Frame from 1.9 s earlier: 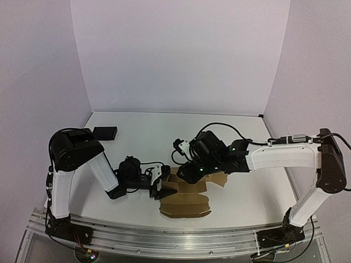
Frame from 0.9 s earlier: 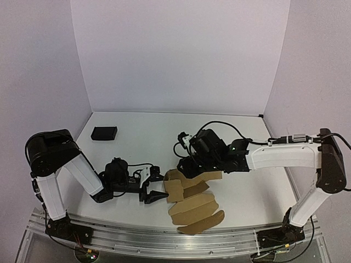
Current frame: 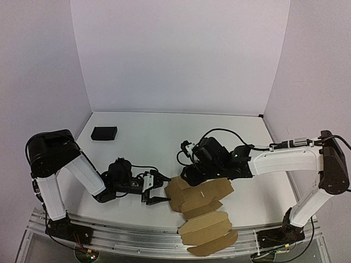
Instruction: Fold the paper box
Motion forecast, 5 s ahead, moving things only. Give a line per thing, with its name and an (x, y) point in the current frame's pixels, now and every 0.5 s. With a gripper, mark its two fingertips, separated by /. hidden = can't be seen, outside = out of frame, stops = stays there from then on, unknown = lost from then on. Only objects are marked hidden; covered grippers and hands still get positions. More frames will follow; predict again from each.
brown cardboard box: (202, 211) (202, 211) (202, 211) (202, 211) (206, 215) (207, 216) (206, 216) (203, 214) (192, 190) (185, 186) (183, 186)
robot's left gripper: (170, 180)/(170, 198) (172, 181)/(168, 203) (171, 191)/(162, 211) (179, 190)/(171, 209) (182, 183)/(175, 203) (182, 182)/(175, 203) (178, 184)/(170, 205) (174, 174)/(170, 198) (152, 146)/(161, 168) (152, 158)/(161, 175) (156, 163)/(163, 175)
robot's right gripper: (182, 176)/(190, 173) (185, 175)/(199, 170) (186, 159)/(199, 156) (180, 171)/(187, 169) (183, 179)/(188, 178) (188, 175)/(198, 167) (194, 186)/(196, 175) (197, 182)/(197, 181) (202, 156)/(203, 155) (196, 158)/(196, 158) (192, 158)/(192, 158)

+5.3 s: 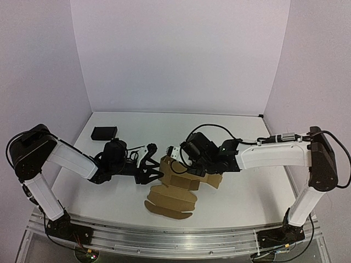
brown cardboard box: (182, 186) (181, 191) (181, 191) (179, 193) (172, 196) (165, 194) (166, 191) (167, 188) (167, 188) (165, 182) (163, 179)
robot's left gripper: (159, 165)/(163, 175) (159, 168)/(163, 178) (162, 170)/(166, 176) (162, 166)/(167, 173) (162, 170)/(165, 173) (162, 170)/(163, 170) (163, 168)/(163, 169) (163, 167)/(164, 167) (163, 167)/(163, 167) (159, 162)/(160, 162) (159, 158)/(160, 158)
robot's right gripper: (191, 158)/(191, 158) (190, 163)/(190, 163) (189, 163)/(189, 163) (189, 164)/(189, 164) (187, 169)/(187, 168) (178, 178)/(184, 160) (191, 149)/(205, 143) (193, 167)/(193, 167) (185, 177)/(185, 177) (184, 176)/(184, 176) (187, 191)/(187, 191)

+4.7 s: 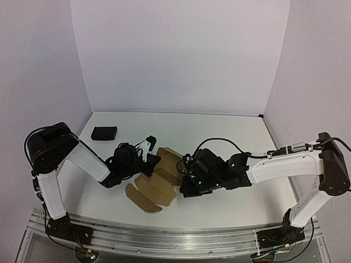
robot's left gripper: (159, 158)/(159, 158) (160, 159)/(160, 159) (159, 161)/(160, 161) (159, 161)/(159, 161) (159, 160)/(160, 160) (159, 161)/(160, 161) (159, 161)/(160, 161) (159, 161)/(159, 161) (158, 160)/(158, 160) (159, 161)/(159, 161) (158, 163)/(163, 166)
robot's right gripper: (182, 189)/(182, 189) (184, 187)/(184, 187) (175, 178)/(175, 178) (191, 143)/(200, 144) (215, 190)/(223, 191) (191, 184)/(198, 186) (179, 172)/(188, 173) (174, 170)/(185, 173) (181, 168)/(185, 169) (183, 168)/(191, 170) (186, 170)/(187, 170)

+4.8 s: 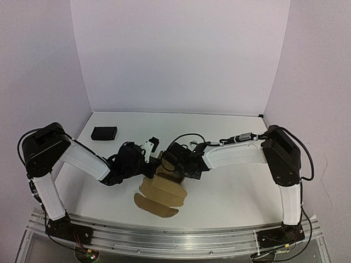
brown cardboard box: (164, 184) (158, 186) (152, 187) (146, 188) (142, 190) (142, 190) (145, 184) (149, 178) (152, 176) (156, 173) (159, 170)
robot's left gripper: (159, 162)/(160, 162) (159, 165)/(164, 168) (162, 165)/(162, 166) (158, 175)/(159, 176) (161, 180)/(161, 180) (161, 180)/(161, 181) (168, 154)/(170, 166) (124, 143)/(138, 147) (124, 170)/(134, 168) (136, 161)/(136, 161) (144, 155)/(144, 155)
robot's right gripper: (187, 169)/(188, 169) (184, 174)/(185, 174) (178, 177)/(185, 180) (178, 167)/(190, 166) (159, 209)/(156, 190) (157, 203)/(156, 198) (159, 199)/(159, 199) (160, 193)/(160, 192) (159, 191)/(160, 190) (157, 188)/(158, 188) (153, 189)/(156, 183)

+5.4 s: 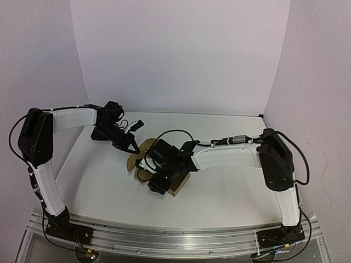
brown cardboard box: (159, 168) (157, 168) (160, 165) (165, 164) (166, 158) (168, 157) (171, 159) (174, 161) (177, 162) stops
robot's left gripper: (139, 153)/(139, 153) (138, 151)/(138, 151) (142, 147)/(142, 147) (155, 151)/(155, 151) (157, 145)/(157, 145) (158, 140)/(158, 140) (165, 146)/(165, 146) (167, 141)/(167, 142) (167, 141)/(167, 141) (168, 134)/(166, 145) (132, 123)/(136, 134)
robot's right gripper: (152, 189)/(159, 176) (158, 176)/(167, 167) (196, 192)/(196, 192) (174, 187)/(174, 187) (169, 183)/(171, 183) (189, 159)/(198, 160) (201, 146)/(214, 148) (197, 144)/(209, 138) (177, 145)/(185, 136) (180, 138)/(180, 138) (185, 146)/(185, 146)

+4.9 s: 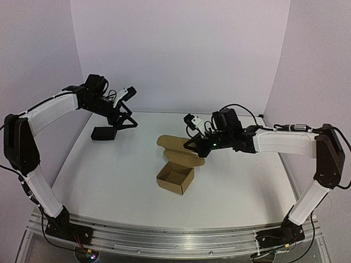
brown cardboard box: (179, 163) (177, 162) (173, 163) (173, 162) (169, 162) (166, 164) (166, 169) (167, 170) (166, 167) (166, 164) (166, 161)
robot's left gripper: (132, 115)/(138, 126) (146, 139)/(150, 152) (153, 144)/(155, 156) (155, 154)/(155, 155) (155, 158)/(156, 158) (154, 159)/(156, 163) (144, 158)/(143, 169) (155, 126)/(152, 145) (161, 138)/(160, 143) (160, 142)/(160, 142) (160, 139)/(160, 140)
robot's right gripper: (185, 146)/(185, 146) (185, 142)/(186, 142) (183, 143)/(184, 143) (184, 142)/(184, 142) (182, 143)/(182, 143) (179, 142)/(179, 142) (178, 147)/(178, 147) (175, 146)/(175, 146) (173, 144)/(174, 144) (184, 136)/(193, 133) (194, 163)/(194, 163)

